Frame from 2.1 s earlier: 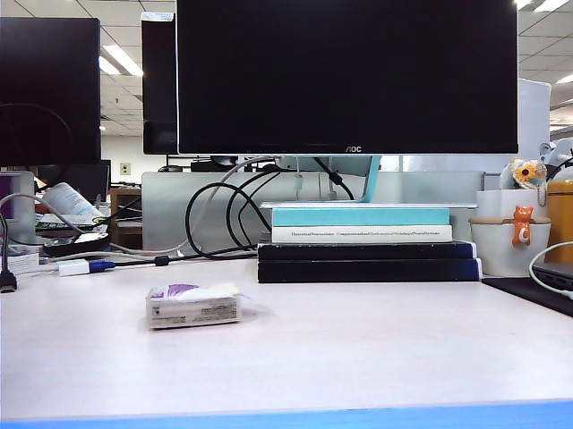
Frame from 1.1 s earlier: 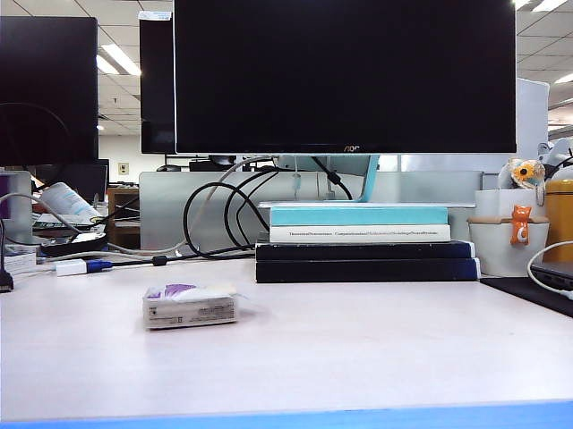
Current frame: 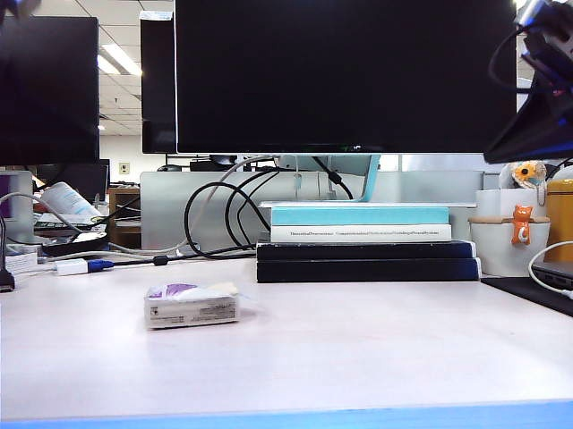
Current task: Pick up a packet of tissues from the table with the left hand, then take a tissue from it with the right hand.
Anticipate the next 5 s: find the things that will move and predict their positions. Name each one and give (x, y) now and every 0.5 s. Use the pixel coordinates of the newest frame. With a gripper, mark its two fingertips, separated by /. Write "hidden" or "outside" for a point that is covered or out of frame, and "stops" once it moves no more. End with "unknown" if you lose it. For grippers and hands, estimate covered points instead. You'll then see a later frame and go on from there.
white and purple tissue packet: (192, 306) (192, 306) (192, 306) (194, 306) (194, 306) (194, 305) (192, 303) (192, 300) (208, 264) (245, 182) (334, 112)
folded white tissue: (197, 293) (197, 293) (197, 293) (199, 293) (199, 293) (198, 293) (195, 291) (196, 288) (212, 253) (249, 169) (337, 90)
robot's left gripper: (91, 139)/(95, 141) (124, 201)/(123, 208) (142, 261)/(140, 270) (160, 300)/(166, 317) (184, 291)/(193, 310) (194, 298)/(207, 314) (190, 308)/(204, 324) (191, 314)/(196, 326) (207, 281)/(213, 288) (254, 187)/(256, 189) (330, 126)/(339, 129)
robot's right gripper: (485, 158)/(485, 158) (482, 176)/(482, 176) (482, 180)/(482, 180) (481, 180)/(481, 180) (482, 180)/(482, 180) (482, 180)/(482, 180) (483, 181)/(483, 181) (484, 181)/(484, 181) (474, 173)/(474, 173) (430, 62)/(430, 71) outside/(433, 18)

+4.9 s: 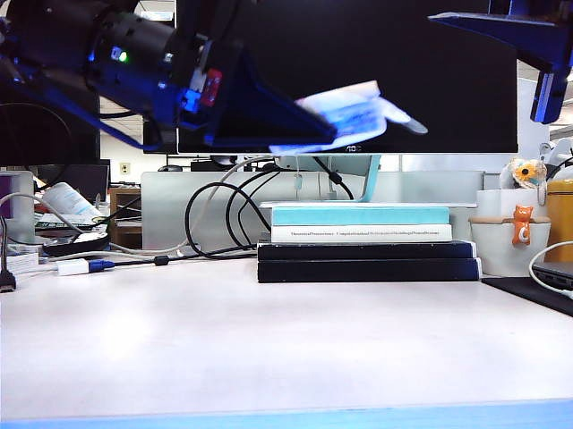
white and purple tissue packet: (328, 120) (361, 80) (365, 72) (366, 61) (376, 59) (380, 58) (324, 106) (263, 174) (243, 228) (249, 301) (249, 302)
folded white tissue: (331, 98) (363, 54) (367, 43) (369, 35) (381, 33) (386, 31) (400, 86) (413, 174) (420, 261) (426, 284) (446, 284)
robot's left gripper: (325, 134)/(334, 137) (356, 95)/(370, 91) (360, 88)/(374, 81) (358, 71)/(372, 64) (368, 69)/(385, 62) (372, 69)/(389, 62) (320, 98)/(333, 91) (245, 186)/(256, 189) (248, 233)/(257, 236) (233, 250)/(262, 257) (219, 209)/(251, 207)
robot's right gripper: outside/(432, 17) outside/(407, 29) outside/(406, 32) (407, 5)/(405, 54) (407, 12)/(405, 51) (406, 34)/(406, 34) (419, 59)/(419, 60) (443, 178)/(443, 178) (445, 262)/(445, 262) (431, 252)/(451, 276) (442, 256)/(468, 280)

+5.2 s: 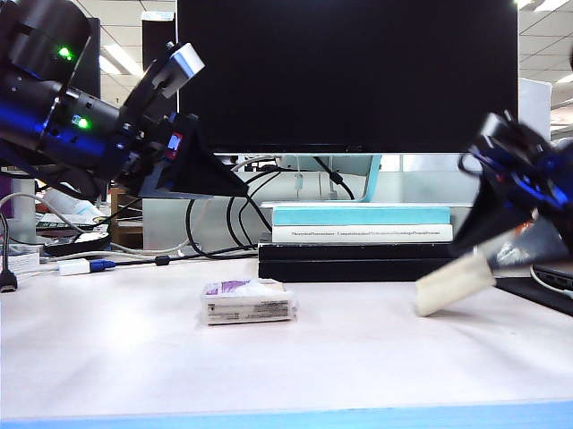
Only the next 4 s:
folded white tissue: (454, 284) (438, 276) (416, 301) (412, 307) stops
robot's left gripper: (214, 196)/(248, 194) (213, 194)/(248, 191) (220, 190)/(252, 184) (140, 165)/(179, 160) (5, 133)/(57, 124) outside outside outside outside
robot's right gripper: (448, 252)/(479, 270) (423, 234)/(481, 261) (396, 187)/(451, 227) (444, 177)/(511, 197) (509, 125)/(547, 134) outside outside outside outside

